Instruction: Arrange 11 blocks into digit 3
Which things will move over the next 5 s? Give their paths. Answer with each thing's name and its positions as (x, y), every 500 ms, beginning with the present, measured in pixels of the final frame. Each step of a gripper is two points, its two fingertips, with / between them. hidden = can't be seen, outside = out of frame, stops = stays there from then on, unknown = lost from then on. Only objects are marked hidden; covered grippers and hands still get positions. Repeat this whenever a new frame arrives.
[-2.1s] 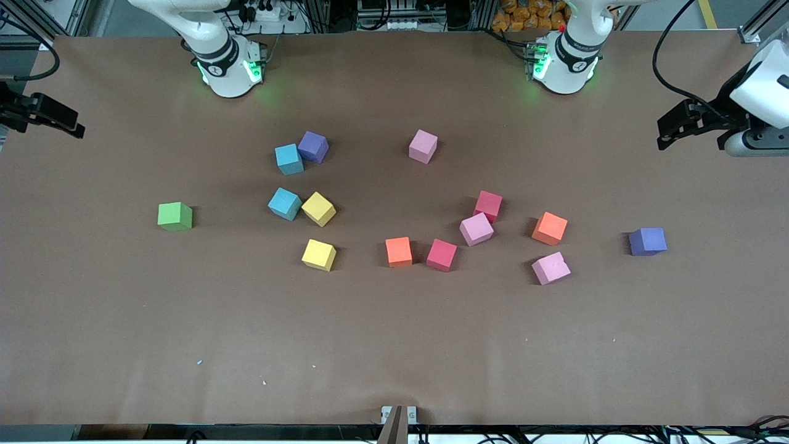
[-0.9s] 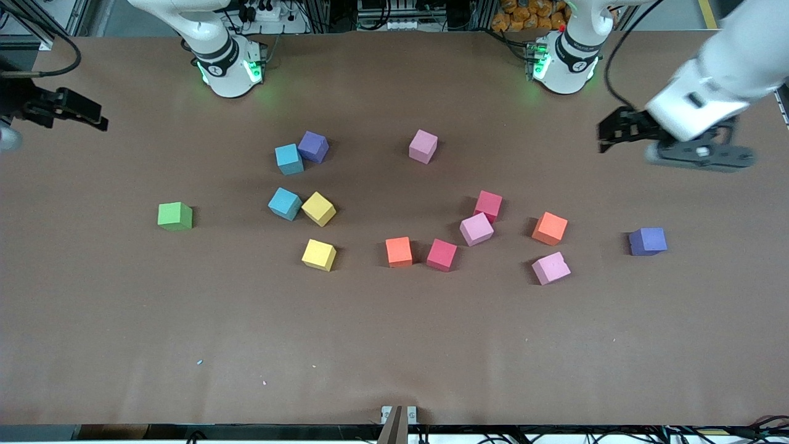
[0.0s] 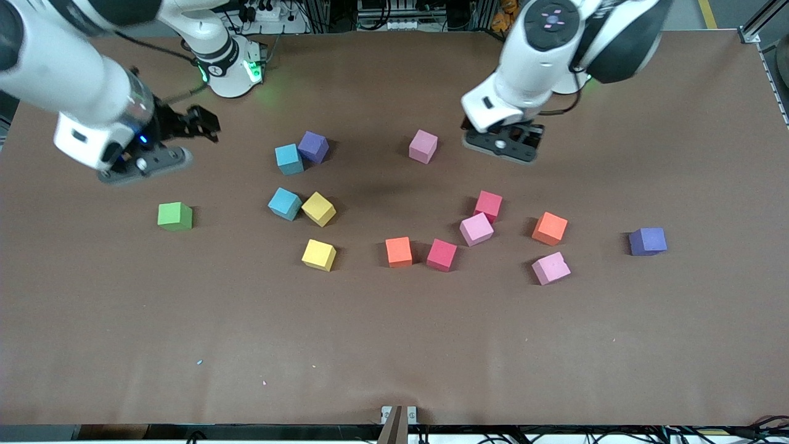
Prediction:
pink block: (423, 147) (423, 147) (423, 147) (423, 147) (423, 147) (423, 147) (423, 147) (421, 148) (417, 149) (409, 147) (401, 147)
yellow block: (318, 208) (318, 208) (318, 208) (318, 208) (318, 208) (318, 208) (318, 210) (317, 202) (320, 186) (324, 175) (327, 172)
robot's left gripper: (473, 140)/(513, 152) (428, 127)/(462, 139) (417, 125)/(447, 136) (412, 129)/(440, 139) (408, 130)/(435, 141) (409, 133)/(436, 145) (410, 137)/(437, 148) (413, 143)/(432, 149) (408, 147)/(425, 148) (397, 144)/(414, 143) (391, 143)/(408, 142)
robot's right gripper: (170, 154)/(215, 140) (208, 200)/(245, 182) (237, 221)/(267, 198) (274, 224)/(298, 200) (304, 220)/(324, 195) (309, 223)/(327, 199) (315, 222)/(325, 205) (313, 212)/(317, 193) (317, 196)/(319, 179) (322, 185)/(323, 169) (324, 183)/(325, 166)

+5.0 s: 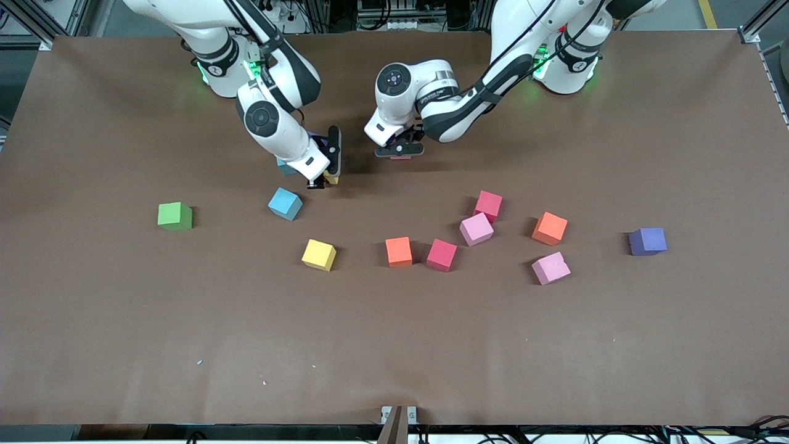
yellow block: (327, 171) (333, 166) (331, 164) (336, 159) (343, 154) (354, 151) (367, 148) (369, 150) stops
robot's left gripper: (391, 143)/(408, 142) (387, 147)/(404, 146) (386, 148)/(402, 147) (377, 150)/(407, 150) (385, 156)/(415, 153) (396, 175)/(429, 169) (426, 209)/(459, 196) (447, 234)/(479, 217) (453, 242)/(477, 218) (452, 253)/(467, 223) (447, 258)/(460, 227)
robot's right gripper: (325, 183)/(325, 166) (331, 177)/(332, 161) (328, 175)/(329, 159) (331, 170)/(333, 154) (341, 164)/(342, 148) (352, 157)/(353, 141) (367, 155)/(367, 140) (365, 163)/(365, 148) (367, 164)/(368, 148) stops

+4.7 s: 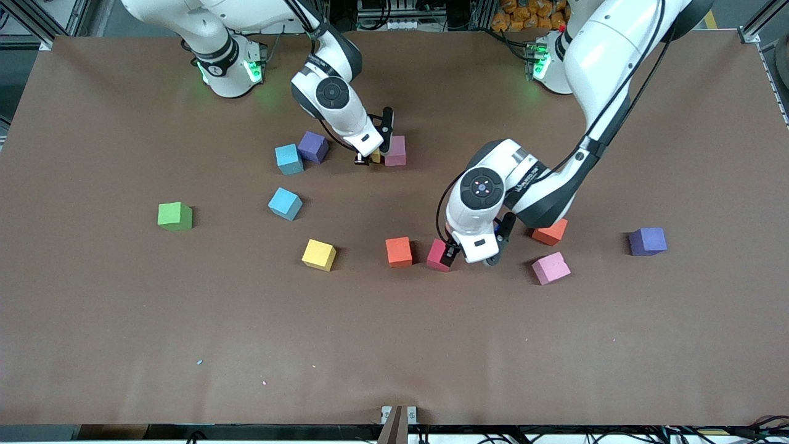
robot's left gripper: (448, 257)/(462, 226) (448, 259)/(460, 228) (445, 266)/(457, 235) (445, 266)/(456, 234) (441, 265)/(453, 234) (443, 269)/(454, 239) (442, 269)/(453, 239) (438, 269)/(449, 239) (438, 270)/(449, 240) (437, 265)/(446, 243) (438, 266)/(444, 248)
robot's right gripper: (368, 161)/(370, 145) (372, 161)/(374, 145) (374, 160)/(375, 144) (374, 161)/(376, 145) (376, 163)/(377, 147) (376, 164)/(377, 148) (375, 167)/(377, 148) (371, 171)/(373, 143) (363, 164)/(364, 135) (349, 163)/(354, 132) (325, 176)/(333, 145)

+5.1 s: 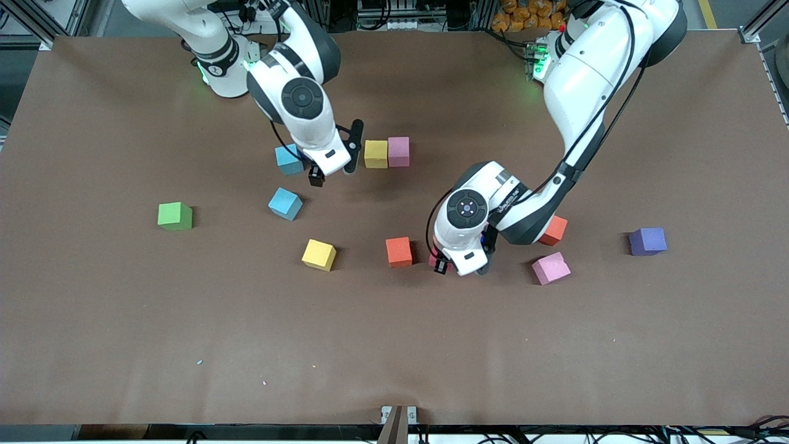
red block: (441, 254) (431, 230) (430, 199) (428, 181) (426, 170) (422, 159) (419, 154) stops
robot's left gripper: (440, 264)/(445, 246) (430, 238)/(430, 219) (430, 207)/(429, 188) (428, 188)/(427, 171) (427, 177)/(426, 160) (422, 166)/(420, 150) stops
robot's right gripper: (321, 179)/(327, 147) (315, 185)/(319, 151) (303, 185)/(312, 151) (302, 182)/(319, 152) (310, 163)/(326, 136) (309, 157)/(323, 131) (308, 156)/(321, 130) (308, 156)/(320, 131) (311, 153)/(318, 137) (308, 162)/(318, 147) (312, 165)/(329, 155)

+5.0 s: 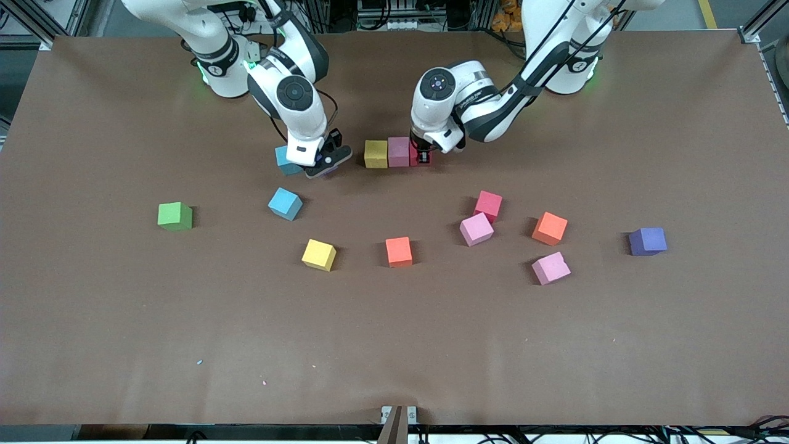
purple block: (325, 152) (341, 168) (357, 180) (368, 184) (373, 183) (374, 181) (374, 179) stops
robot's left gripper: (420, 160)/(419, 144) (419, 161)/(418, 145) (418, 164)/(417, 140) (419, 166)/(418, 138) (420, 164)/(421, 136) (432, 184)/(434, 155) (447, 199)/(452, 167) (473, 222)/(482, 188) (482, 241)/(495, 208) (483, 249)/(505, 222) (469, 248)/(498, 228)
robot's right gripper: (312, 165)/(329, 155) (329, 170)/(348, 166) (346, 181)/(366, 181) (361, 181)/(379, 182) (362, 181)/(381, 182) (364, 179)/(382, 180) (364, 178)/(383, 179) stops

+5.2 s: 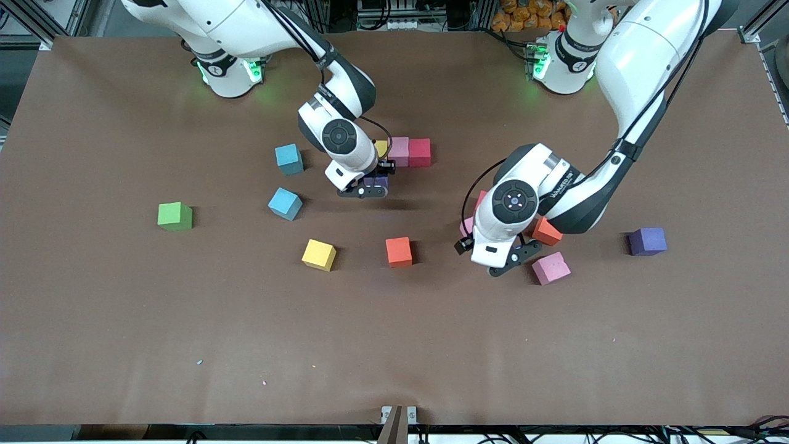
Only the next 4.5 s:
robot's left gripper: (466, 247)/(496, 229) (456, 249)/(487, 232) (450, 251)/(480, 235) (459, 252)/(489, 236) (468, 255)/(498, 238) (472, 254)/(504, 237) (478, 253)/(510, 235) (485, 256)/(516, 236) stops
robot's right gripper: (366, 174)/(385, 174) (361, 173)/(386, 173) (358, 174)/(388, 174) (353, 165)/(385, 164) (348, 159)/(382, 156) (325, 185)/(359, 176) (306, 222)/(336, 202) (291, 247)/(316, 223) (290, 259)/(313, 234) (293, 265)/(314, 239)

